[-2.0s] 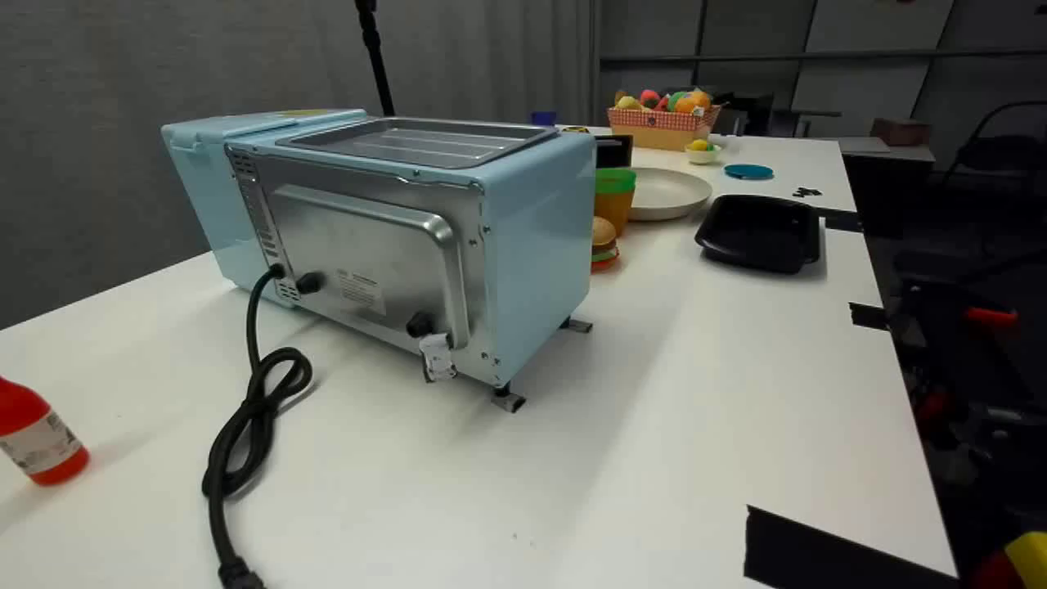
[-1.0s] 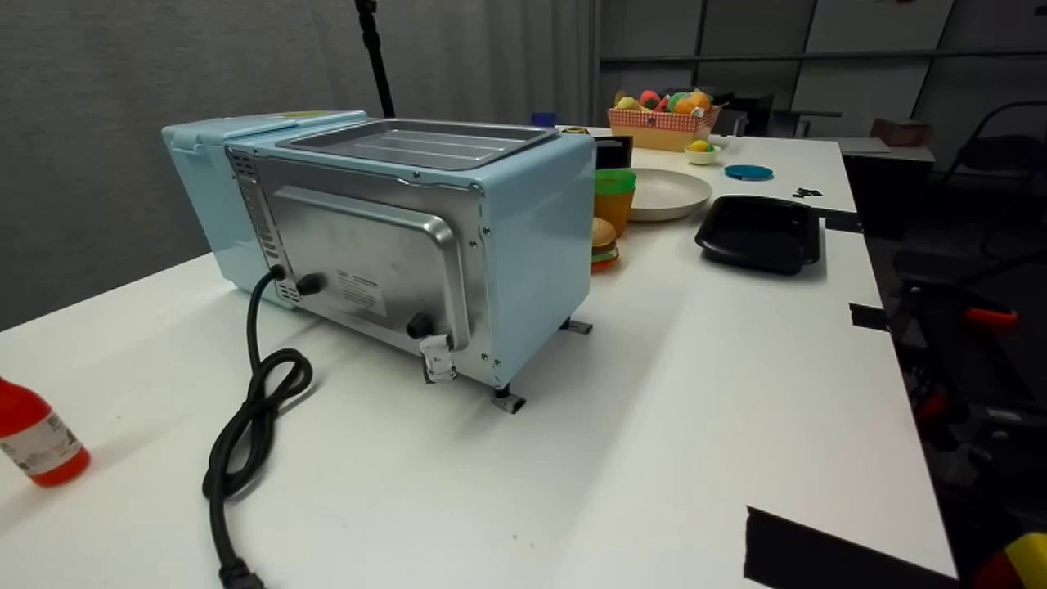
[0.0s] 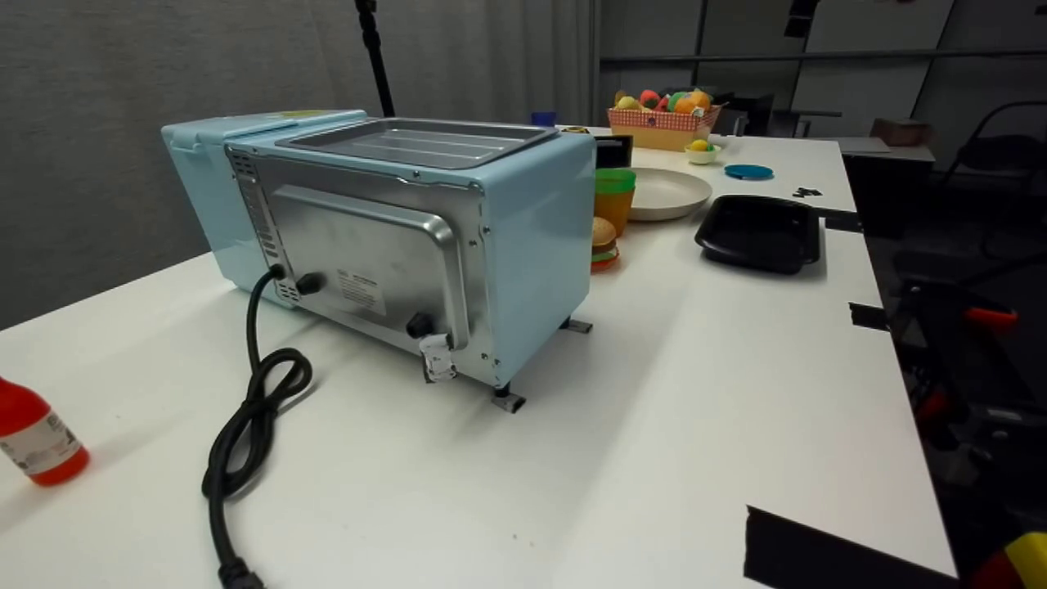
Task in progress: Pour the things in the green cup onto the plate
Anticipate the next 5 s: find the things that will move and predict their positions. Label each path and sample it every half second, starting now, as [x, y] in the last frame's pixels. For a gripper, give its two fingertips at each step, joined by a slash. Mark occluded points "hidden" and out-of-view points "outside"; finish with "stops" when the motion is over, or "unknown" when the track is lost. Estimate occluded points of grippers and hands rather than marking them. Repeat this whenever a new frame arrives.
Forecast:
gripper: [793, 37]/[799, 20] [751, 72]/[745, 72] [736, 88]/[726, 92] [735, 87]/[725, 91] [728, 97]/[719, 102] [716, 128]/[699, 131] [682, 148]/[655, 150] [657, 168]/[626, 171] [644, 182]/[612, 187] [631, 186]/[598, 191] [623, 189]/[592, 195]

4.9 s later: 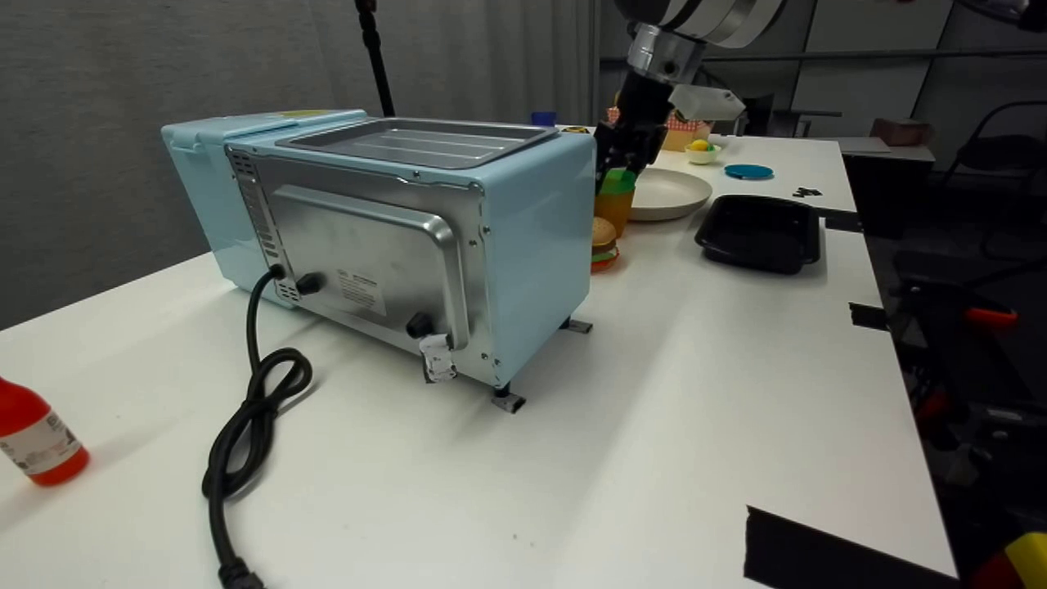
green plastic cup: [612, 198] [612, 198] [611, 178] [612, 131] [640, 100] [658, 85] [647, 90] [625, 88] [617, 81] [608, 65] [599, 43]
orange plastic cup: [610, 209] [610, 209] [608, 191] [609, 142] [635, 111] [653, 95] [641, 99] [618, 96] [609, 87] [599, 68] [589, 45]
gripper: [624, 188]/[593, 194] [621, 189]/[593, 194] [619, 172]/[590, 174] [622, 120]/[589, 114] [657, 98]/[622, 82] [680, 89]/[643, 64] [665, 106]/[629, 76] [643, 112]/[610, 81] [637, 118]/[608, 86] [623, 87]/[600, 53] [611, 67]/[594, 34]

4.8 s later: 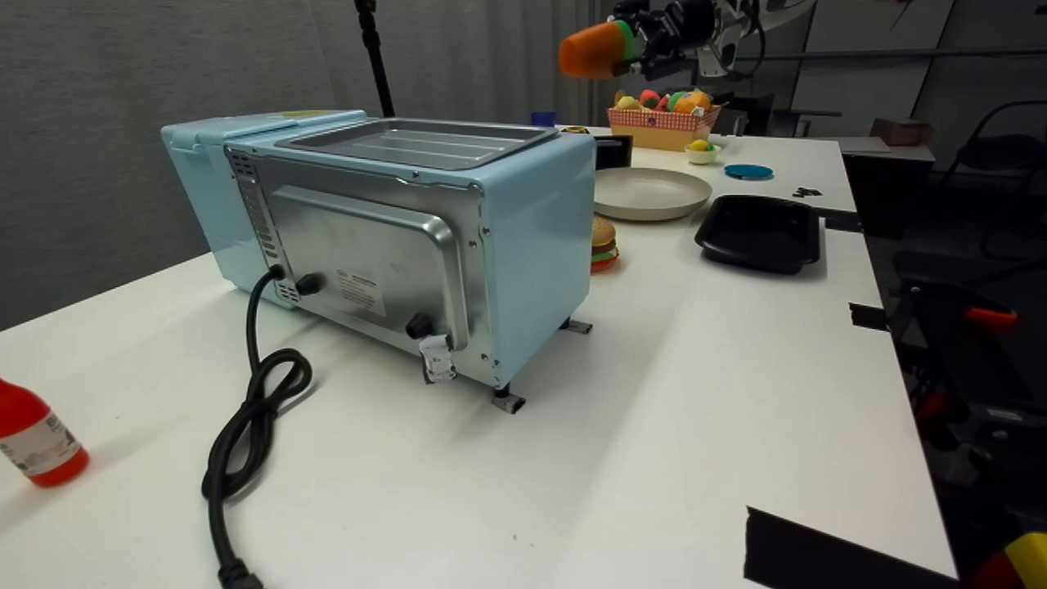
green plastic cup: [602, 49] [595, 34] [595, 27] [597, 21] [599, 15] [600, 8] [604, 11] [614, 27] [633, 62] [650, 93] [664, 111]
orange plastic cup: [592, 51] [585, 36] [585, 27] [587, 21] [589, 14] [590, 6] [594, 9] [605, 27] [626, 66] [645, 100] [661, 119]
yellow toy fry: hidden [612, 61] [615, 99] [620, 148] [624, 196] stops
gripper: [615, 73]/[596, 40] [607, 58]/[592, 25] [606, 47]/[593, 14] [607, 46]/[593, 14] [609, 40]/[595, 7] [610, 27]/outside [611, 26]/outside [625, 58]/[607, 19] [643, 96]/[621, 52] [659, 120]/[640, 76] [669, 133]/[657, 92]

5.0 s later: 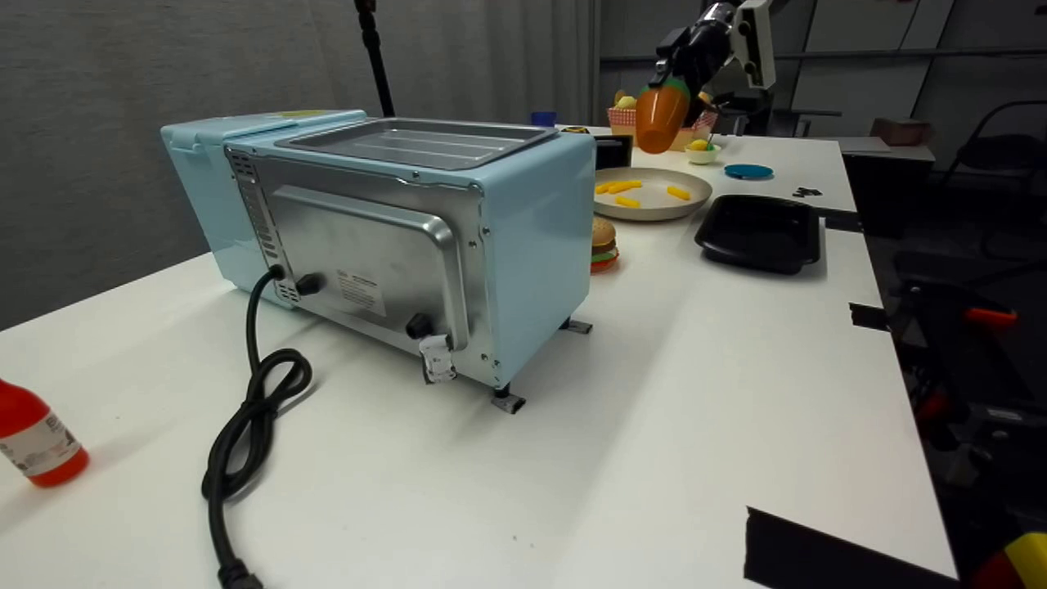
green plastic cup: [664, 111] [669, 120] [650, 115] [630, 109] [611, 99] [597, 78] [583, 57] [639, 122] [654, 156] [650, 183] [643, 207]
orange plastic cup: [661, 119] [667, 130] [649, 125] [628, 119] [610, 109] [596, 89] [583, 70] [639, 133] [654, 167] [650, 195] [643, 218]
gripper: [669, 133]/[657, 92] [674, 139]/[668, 103] [669, 145]/[666, 117] [662, 147]/[663, 127] [595, 93]/[595, 70] [533, 7]/outside [580, 42]/[567, 24] [647, 116]/[634, 110] [662, 147]/[648, 145] [664, 181]/[649, 185] [649, 192]/[634, 199]

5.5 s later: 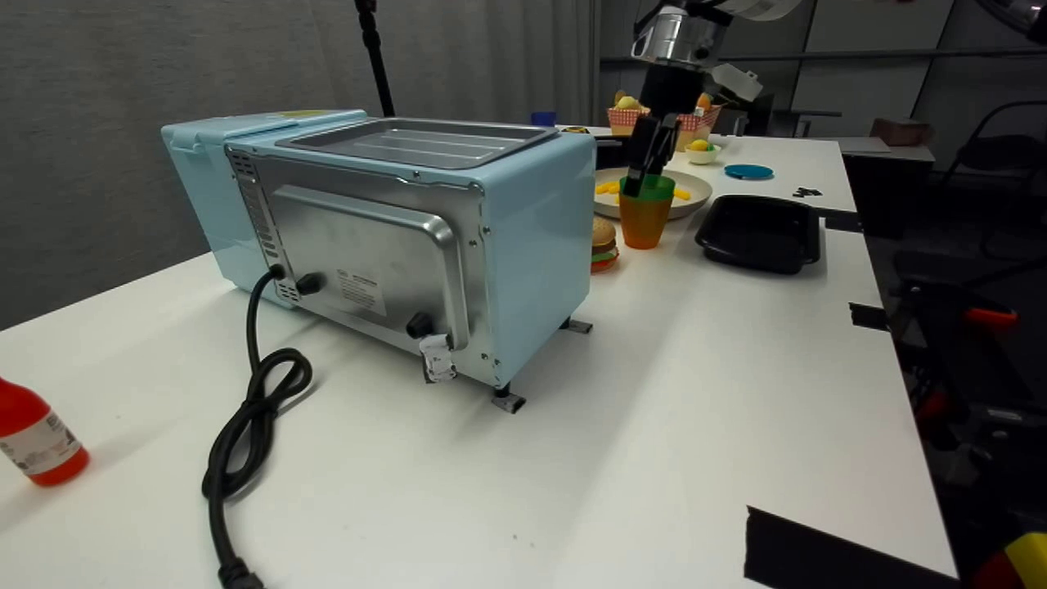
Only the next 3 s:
gripper: [649, 189]/[632, 196] [633, 140]/[616, 144] [632, 80]/[615, 78] [648, 49]/[630, 44] [655, 43]/[637, 38] stops

